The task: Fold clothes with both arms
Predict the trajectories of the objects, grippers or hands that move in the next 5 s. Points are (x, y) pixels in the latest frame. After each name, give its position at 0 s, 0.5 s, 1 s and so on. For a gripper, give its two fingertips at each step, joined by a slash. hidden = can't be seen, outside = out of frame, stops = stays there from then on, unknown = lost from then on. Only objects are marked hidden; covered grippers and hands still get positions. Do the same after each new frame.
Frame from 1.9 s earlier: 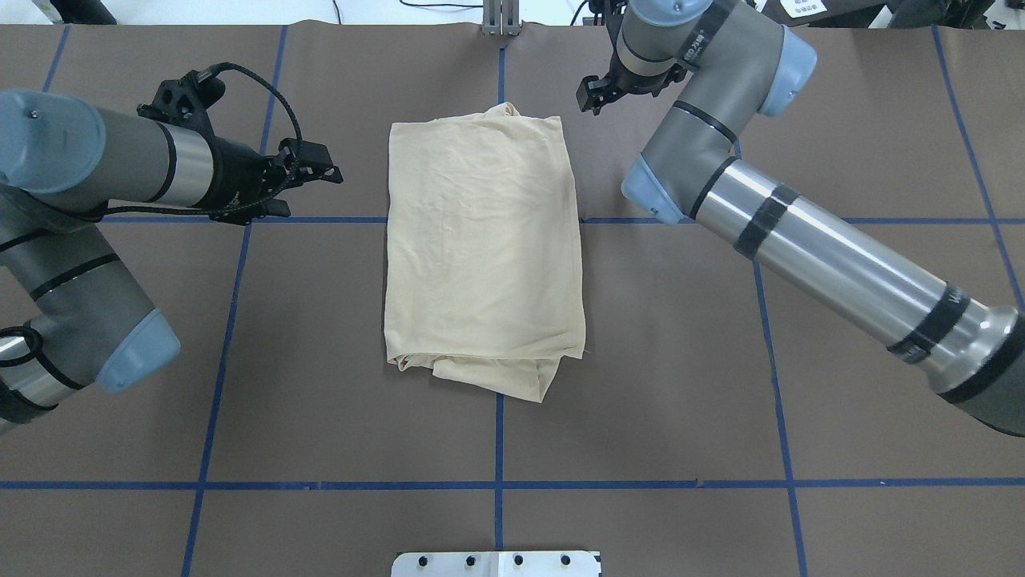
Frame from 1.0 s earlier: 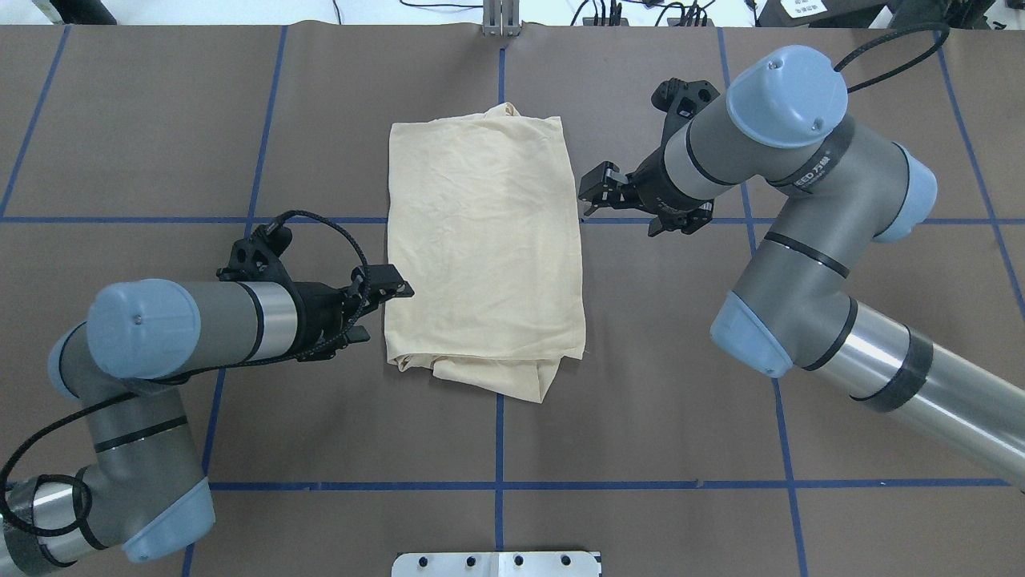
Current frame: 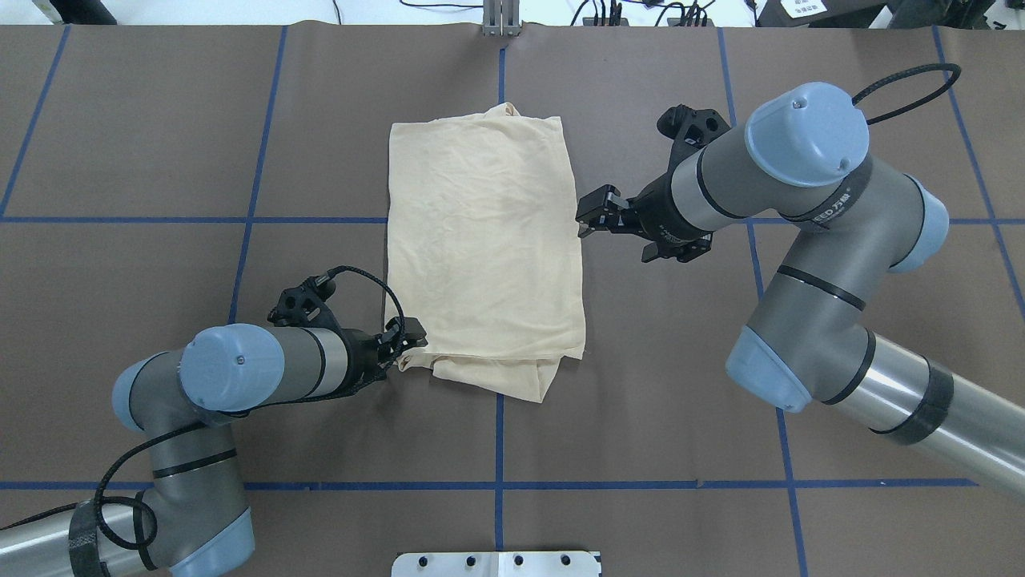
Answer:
robot's left gripper: (384, 371)/(424, 339) (399, 365)/(418, 350) (412, 356)/(414, 355) stops
robot's right gripper: (583, 232)/(641, 254) (582, 232)/(640, 255) (576, 245)/(634, 269) (539, 313)/(593, 342) (520, 354)/(573, 385) (509, 354)/(560, 385) (514, 356)/(565, 386) (517, 359)/(562, 385) (520, 363)/(551, 381) (531, 371)/(532, 371) (531, 370)/(532, 371)

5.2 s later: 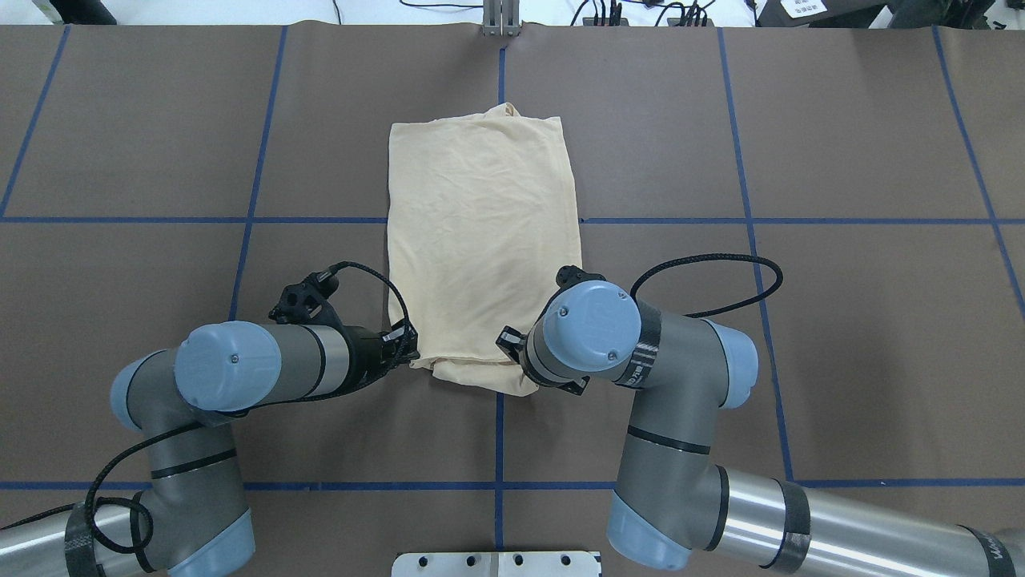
cream garment: (484, 250) (484, 251) (484, 256) (484, 297) (485, 338) (485, 324) (484, 295) (479, 262) stops
robot's left gripper: (414, 354)/(415, 352) (413, 354)/(415, 353) (420, 363)/(422, 362) (431, 424)/(433, 423) (415, 472)/(417, 471) (416, 446)/(418, 444) (405, 312)/(408, 310) (391, 215)/(393, 214) (386, 213)/(388, 212) (392, 215)/(402, 209) (373, 209)/(417, 181)
robot's right gripper: (531, 369)/(532, 369) (539, 365)/(540, 366) (541, 378)/(542, 379) (548, 429)/(549, 429) (555, 459)/(556, 460) (562, 418)/(562, 419) (558, 314)/(559, 315) (542, 198)/(542, 198) (533, 182)/(534, 183) (543, 189)/(544, 190) (531, 183)/(544, 194)

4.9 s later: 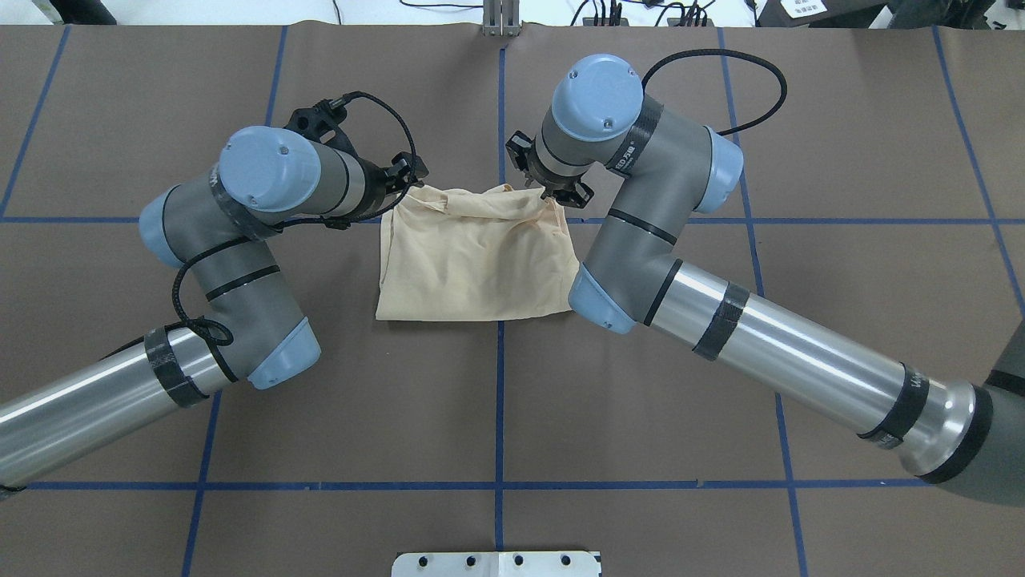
robot's left gripper: (377, 211)/(417, 185) (342, 188)/(390, 157) (295, 180)/(345, 152) (284, 180)/(334, 151) (281, 177)/(332, 148) (282, 176)/(332, 147) (276, 172)/(327, 143) (201, 175)/(257, 158) (95, 172)/(154, 151) (58, 156)/(117, 135) (1, 179)/(67, 178)
robot's right gripper: (532, 184)/(544, 193) (508, 170)/(548, 201) (471, 208)/(527, 226) (466, 230)/(523, 230) (467, 210)/(521, 208) (481, 163)/(534, 161) (487, 129)/(543, 128) (545, 113)/(605, 111) (693, 130)/(756, 132) (774, 148)/(840, 153) (861, 159)/(928, 156)

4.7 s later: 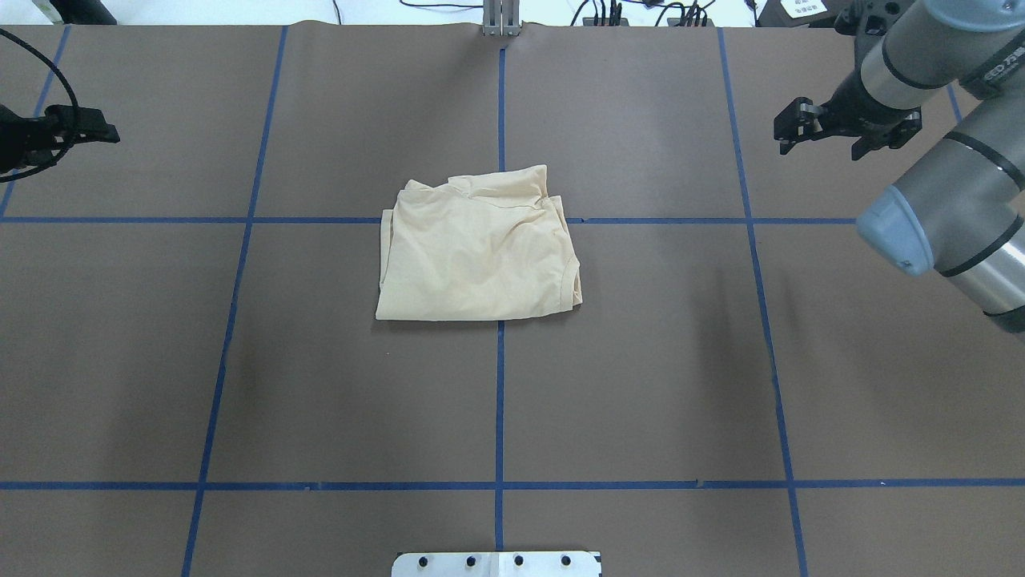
robot's left gripper: (49, 161)/(110, 143) outside/(28, 196) outside outside outside outside stops
robot's right gripper: (798, 149)/(864, 153) (905, 168)/(972, 160) (1020, 201)/outside outside outside outside outside outside outside outside outside

